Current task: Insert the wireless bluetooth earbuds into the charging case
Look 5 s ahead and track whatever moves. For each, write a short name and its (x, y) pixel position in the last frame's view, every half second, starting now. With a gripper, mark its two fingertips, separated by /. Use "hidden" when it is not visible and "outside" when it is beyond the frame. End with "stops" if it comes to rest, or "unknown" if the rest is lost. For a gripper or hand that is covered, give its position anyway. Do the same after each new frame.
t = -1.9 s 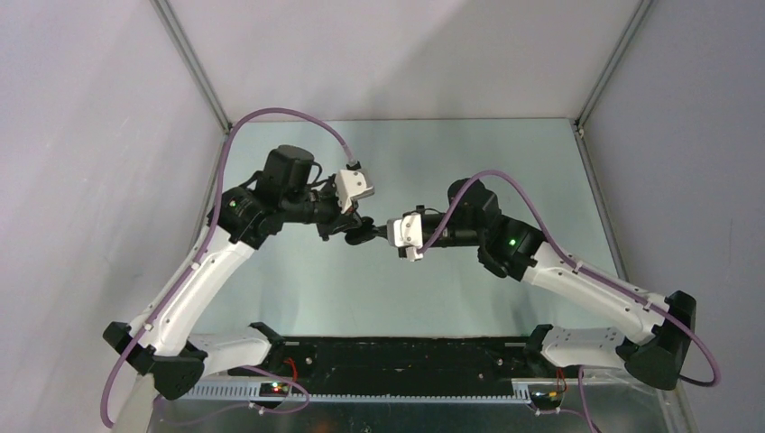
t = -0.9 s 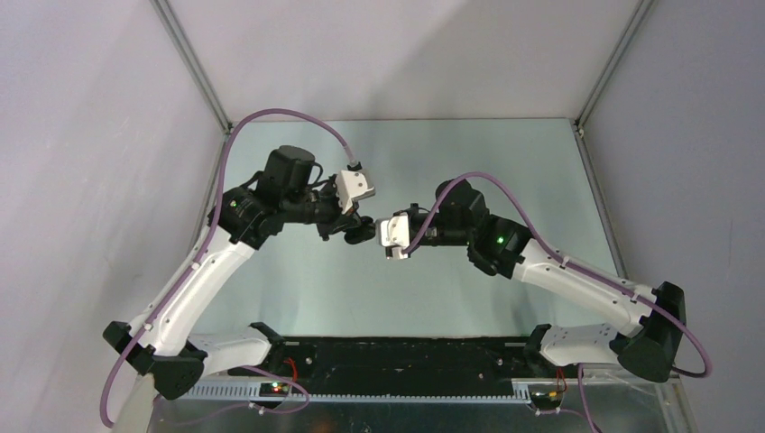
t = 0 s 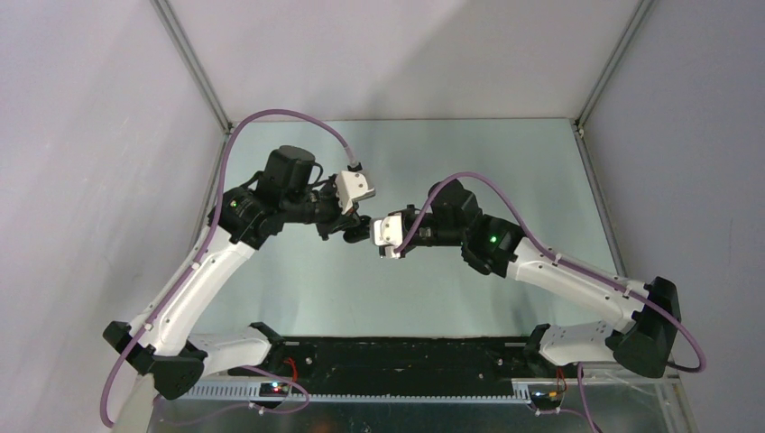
black charging case: (357, 231) (357, 230) (354, 230) (345, 231) (339, 230) (334, 229) stops
robot's left gripper: (359, 219)/(360, 221) (359, 219)/(360, 221) (358, 220)/(359, 222) (347, 219)/(348, 221) (333, 221)/(334, 223) stops
robot's right gripper: (367, 227)/(367, 227) (365, 229)/(365, 219) (376, 229)/(377, 209) (412, 221)/(413, 211) (413, 247)/(412, 243) (413, 249)/(410, 243) (412, 245)/(410, 239) (409, 238)/(407, 233) (409, 239)/(407, 235) (409, 241)/(406, 236) (405, 245)/(403, 241)

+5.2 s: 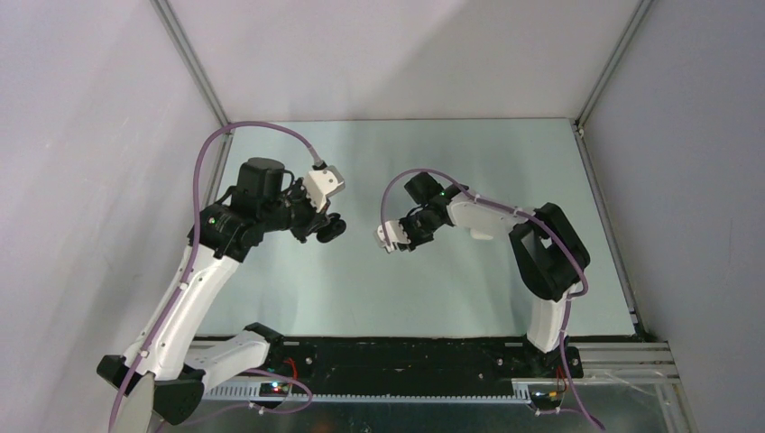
black charging case: (331, 228) (331, 228) (332, 228) (333, 228) (339, 225) (347, 222) (354, 218) hidden hidden (335, 213) (331, 214)
black earbud: hidden hidden hidden hidden (403, 218) hidden hidden hidden hidden (414, 270) (414, 270)
robot's left gripper: (328, 217)/(329, 219) (328, 217)/(329, 219) (328, 217)/(329, 219) (328, 217)/(329, 219) (336, 215)/(337, 217) (362, 207)/(363, 209) (371, 216)/(372, 217) (371, 218)/(372, 219) (352, 207)/(353, 209) (330, 203)/(331, 204) (326, 205)/(327, 206)
robot's right gripper: (406, 245)/(404, 241) (411, 243)/(409, 240) (409, 243)/(406, 238) (406, 234)/(406, 234) (404, 221)/(404, 221) (389, 232)/(389, 232) (375, 245)/(375, 245) (365, 236)/(365, 236) (389, 245)/(389, 245) (413, 270)/(413, 270) (411, 267)/(411, 267)

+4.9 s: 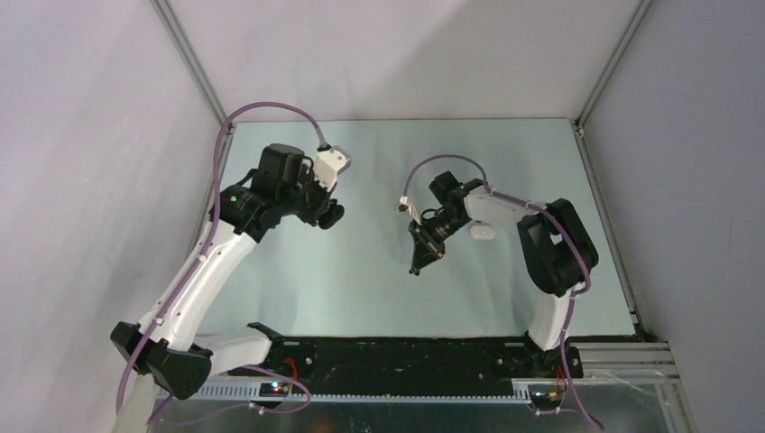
robot's right gripper: (412, 269)/(412, 269) (409, 266)/(409, 266) (408, 257)/(409, 256) (417, 256)/(418, 253) (414, 288)/(413, 280) (414, 282)/(413, 273) (412, 279)/(411, 270) (410, 278)/(410, 271) (410, 276)/(409, 269) (414, 268)/(413, 264) (410, 262)/(410, 260)

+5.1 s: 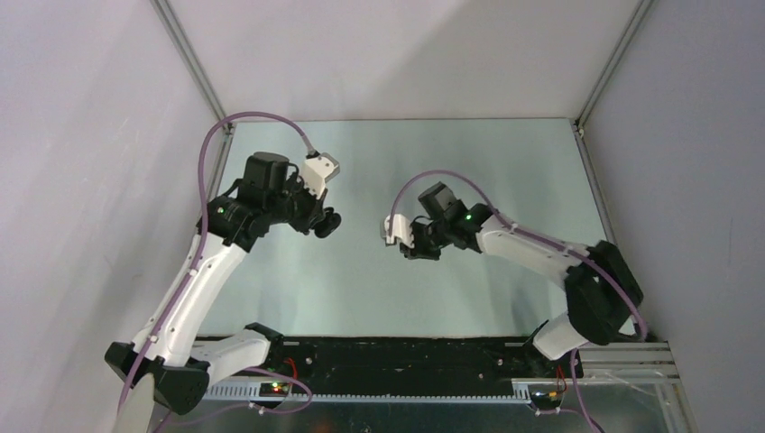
black charging case: (326, 222) (364, 222) (375, 225) hidden hidden hidden hidden hidden hidden hidden hidden
robot's left gripper: (323, 213)/(324, 214) (365, 209)/(366, 210) (379, 220)/(380, 221) stops
robot's right gripper: (408, 257)/(408, 255) (391, 256)/(391, 255) (380, 235)/(380, 234) (372, 231)/(371, 230) (373, 237)/(373, 237) (373, 234)/(373, 234) stops

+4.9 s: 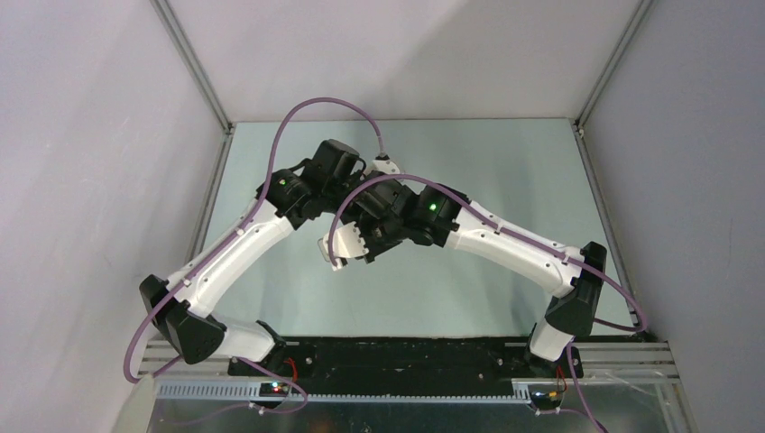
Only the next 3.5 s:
black charging case: hidden hidden hidden hidden hidden (384, 253) (395, 267) (396, 264)
robot's left gripper: (375, 219)/(376, 220) (374, 218)/(375, 219) (376, 216)/(377, 217) (376, 215)/(377, 217) (375, 215)/(376, 216) (385, 249)/(386, 250) (397, 257)/(398, 260) (381, 202)/(391, 219)
robot's right gripper: (369, 237)/(368, 234) (370, 239)/(367, 232) (368, 238)/(365, 230) (367, 236)/(364, 229) (396, 247)/(394, 230) (438, 247)/(442, 234) (457, 247)/(464, 236) (452, 254)/(460, 242)

